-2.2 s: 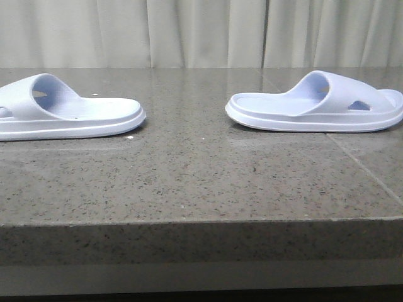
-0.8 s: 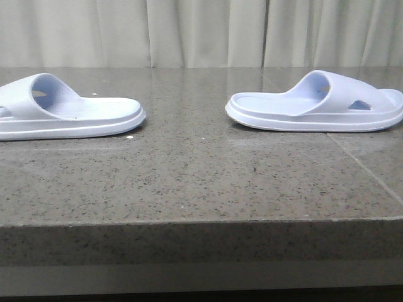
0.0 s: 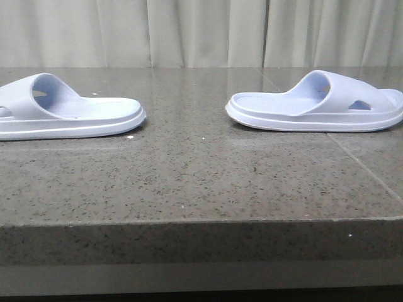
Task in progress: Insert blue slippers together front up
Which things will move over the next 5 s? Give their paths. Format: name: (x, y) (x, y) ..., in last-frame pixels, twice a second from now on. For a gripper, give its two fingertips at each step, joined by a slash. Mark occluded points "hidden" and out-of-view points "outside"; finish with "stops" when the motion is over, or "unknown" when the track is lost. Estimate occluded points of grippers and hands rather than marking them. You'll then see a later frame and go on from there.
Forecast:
pale blue slipper: (62, 111) (62, 111) (62, 111) (62, 111) (62, 111) (62, 111) (63, 111) (68, 109) (74, 106) (89, 77) (89, 87)
left gripper: outside outside outside outside outside outside outside outside outside (3, 30)/(0, 41) (3, 40)/(0, 52)

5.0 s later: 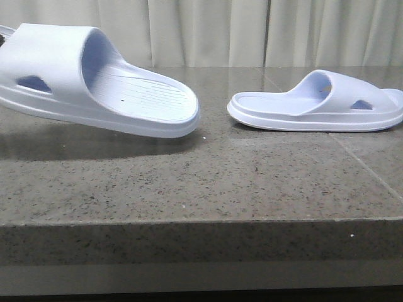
pale blue slipper: (89, 87) (89, 87) (89, 87) (89, 87) (89, 88) (89, 88) (127, 99) (170, 114) (173, 127) (169, 130) (167, 129)
pale blue slipper: (318, 106) (318, 106) (318, 106) (318, 106) (317, 106) (323, 55) (334, 45) (330, 60) (264, 100) (229, 108) (218, 106)
left gripper: (3, 40)/(0, 52) (3, 40)/(0, 51) (3, 40)/(0, 51) (3, 40)/(0, 51) (3, 40)/(0, 51) (3, 40)/(0, 51) (46, 53)/(39, 65) (94, 75)/(84, 86) (97, 104)/(87, 115) (94, 114)/(85, 124) (95, 110)/(85, 121)
right gripper: outside outside outside (386, 95)/(399, 117) (384, 96)/(394, 110) outside outside outside (341, 77)/(352, 91) (301, 102)/(311, 115) (288, 100)/(299, 112)

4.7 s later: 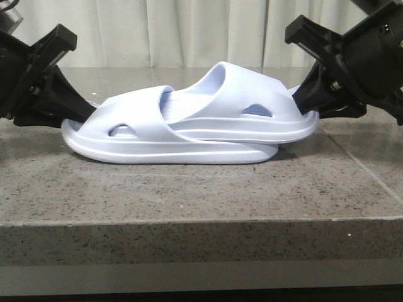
pale blue slipper: (169, 130) (166, 128) (173, 126) (204, 123) (194, 119) (189, 121) stops
pale blue slipper: (223, 108) (215, 105) (225, 102) (269, 88) (255, 91) (245, 92) (242, 92) stops
left gripper: (94, 115)/(85, 125) (96, 108)/(86, 119) (102, 104)/(92, 115) (123, 96)/(114, 108) (119, 94)/(111, 106) (114, 89)/(93, 111) outside outside outside outside outside
right gripper: (295, 104)/(305, 118) (283, 96)/(294, 108) (292, 89)/(303, 108) (327, 46)/(346, 101) outside outside outside outside outside outside outside

